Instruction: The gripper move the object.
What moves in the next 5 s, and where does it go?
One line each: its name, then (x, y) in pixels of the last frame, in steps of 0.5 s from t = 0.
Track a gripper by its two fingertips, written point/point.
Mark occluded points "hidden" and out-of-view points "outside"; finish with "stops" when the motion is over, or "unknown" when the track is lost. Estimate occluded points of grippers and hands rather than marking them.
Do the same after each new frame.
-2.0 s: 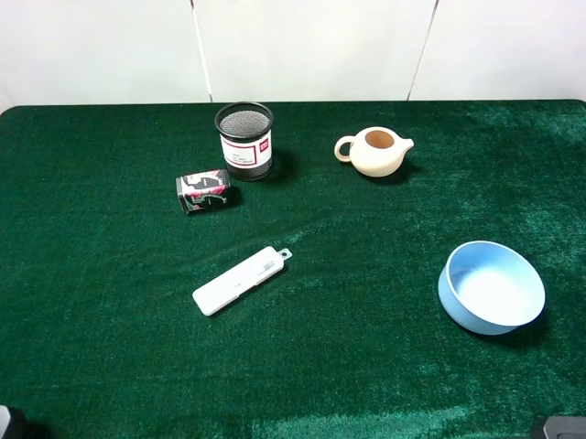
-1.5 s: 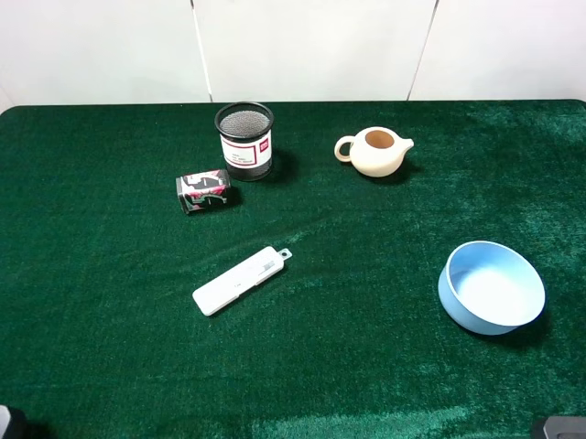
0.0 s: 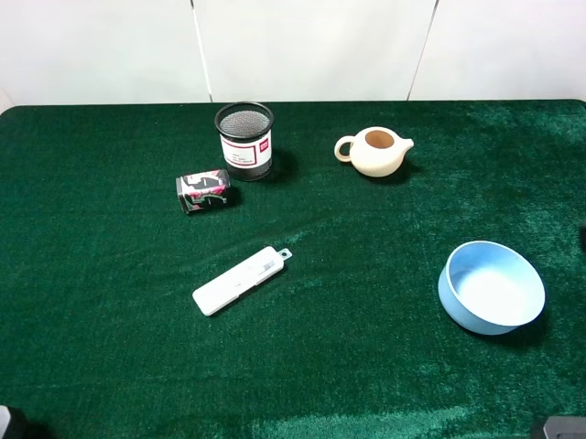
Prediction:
cream ceramic teapot: (375, 152) (375, 152) (375, 152) (375, 152) (375, 152) (375, 152) (377, 154) (380, 153) (387, 135) (363, 129) (275, 145)
black robot gripper: (582, 246)/(581, 231) (474, 152)/(476, 138) (387, 108)/(413, 95) (360, 150)/(385, 131) (354, 177)/(377, 149) (356, 189)/(381, 151) (360, 184)/(381, 147) (363, 176)/(380, 144) (370, 160)/(388, 128) (350, 159)/(366, 123) (272, 188)/(280, 142)

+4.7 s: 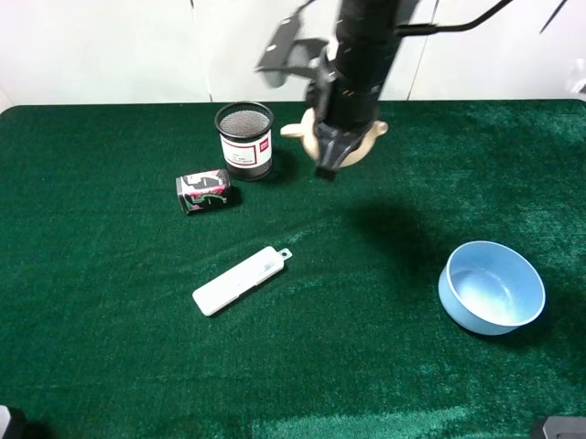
cream ceramic teapot: (337, 135) (226, 153) (120, 190) (123, 226) (126, 262) stops
black robot gripper: (327, 170)/(340, 131) (229, 202)/(232, 151) (128, 238)/(129, 189) (131, 269)/(132, 221) (134, 300)/(135, 253) (133, 305)/(135, 248) (124, 288)/(130, 237) (105, 248)/(120, 220) (96, 169)/(116, 142) (283, 215)/(296, 190) (431, 289)/(457, 214)

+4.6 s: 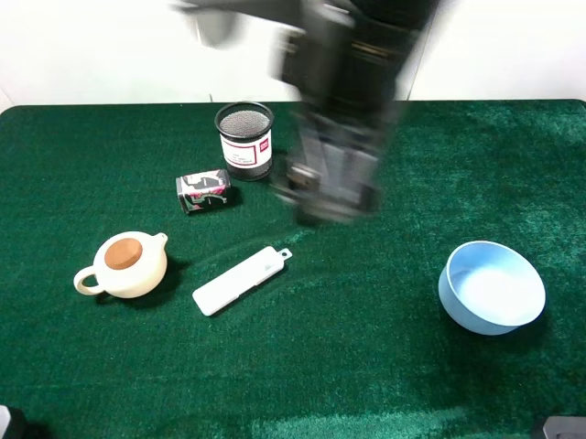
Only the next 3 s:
black robot gripper: (309, 224)/(322, 199) (447, 298)/(476, 216) (530, 342)/(568, 226) outside outside outside outside

